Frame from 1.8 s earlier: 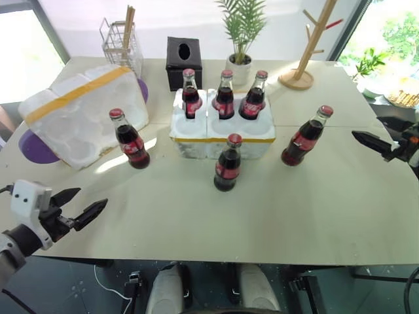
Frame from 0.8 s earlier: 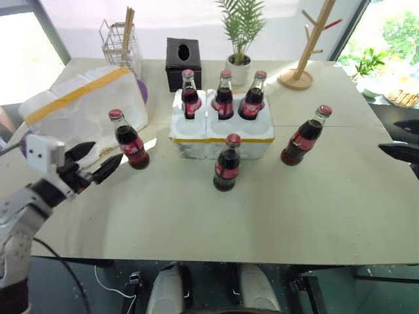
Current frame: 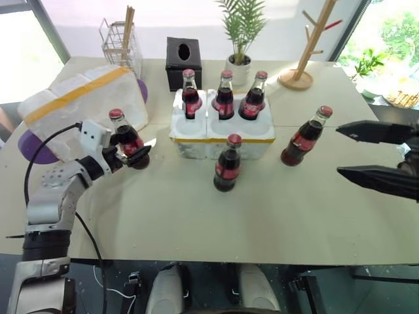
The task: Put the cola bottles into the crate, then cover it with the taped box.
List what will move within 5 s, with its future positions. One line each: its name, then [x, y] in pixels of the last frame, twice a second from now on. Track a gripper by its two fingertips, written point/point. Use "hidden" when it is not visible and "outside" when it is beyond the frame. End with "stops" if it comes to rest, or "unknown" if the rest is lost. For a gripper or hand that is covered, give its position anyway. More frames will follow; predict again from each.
glass cola bottle: [130, 140] [143, 145] [173, 114] [190, 110] [190, 117] stops
glass cola bottle: [228, 164] [228, 164] [228, 164] [228, 164] [228, 164] [228, 164] [227, 163] [236, 109] [225, 101] [227, 113] [225, 118]
left gripper: [127, 133]/[151, 147] [144, 137]/[158, 150] [175, 111]/[187, 126] [189, 105]/[203, 124] [159, 88]/[173, 114] [163, 129]/[172, 158] [172, 137]/[180, 168] [172, 132]/[183, 162] [172, 129]/[184, 158] [174, 127]/[186, 156] [187, 132]/[198, 162]
right gripper: [336, 130]/[336, 169] [326, 130]/[325, 167] [325, 132]/[321, 168] [320, 135]/[312, 169] [303, 141]/[292, 170] [257, 150]/[245, 174] [229, 156]/[216, 172] [229, 105]/[215, 123] [223, 99]/[209, 114] [223, 102]/[206, 125] [256, 125]/[236, 143]

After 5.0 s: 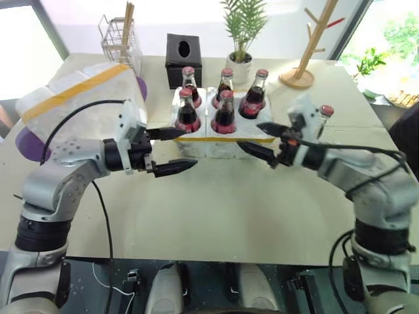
glass cola bottle: [306, 137] [306, 137] [306, 137] [308, 117] [291, 84] [261, 113] [258, 118] stops
yellow-taped foam box with purple handles: [84, 116] [84, 116] [84, 116] [84, 116] [84, 116] [84, 116] [84, 116] [84, 116] [84, 116] [88, 112] [90, 76]
left gripper: [187, 132]/[198, 162] [202, 130]/[211, 160] [205, 130]/[212, 160] [203, 129]/[211, 160] [197, 128]/[208, 158] [181, 126]/[194, 155] [104, 128]/[120, 156] [10, 137]/[35, 159] [20, 135]/[41, 152] [43, 135]/[52, 147] [50, 109]/[56, 115]
right gripper: [256, 125]/[236, 143] [317, 146]/[291, 154] [318, 140]/[295, 147] [305, 112]/[286, 120] [283, 84]/[265, 93] [264, 108]/[245, 121] [281, 93]/[264, 115] [296, 80]/[287, 111] [296, 82]/[291, 118] [305, 83]/[299, 122] [311, 86]/[300, 123]

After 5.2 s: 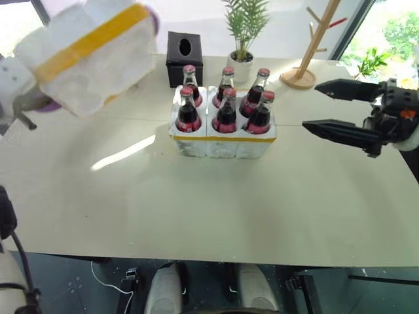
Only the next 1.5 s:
yellow-taped foam box with purple handles: [90, 54] [128, 1] [238, 73] [233, 97]
left gripper: [51, 92]/[58, 97] outside [164, 60]/[165, 68] [171, 86]/[164, 108]
right gripper: [314, 88]/[302, 124] [318, 85]/[304, 120] [328, 92]/[312, 124] [328, 92]/[311, 121]

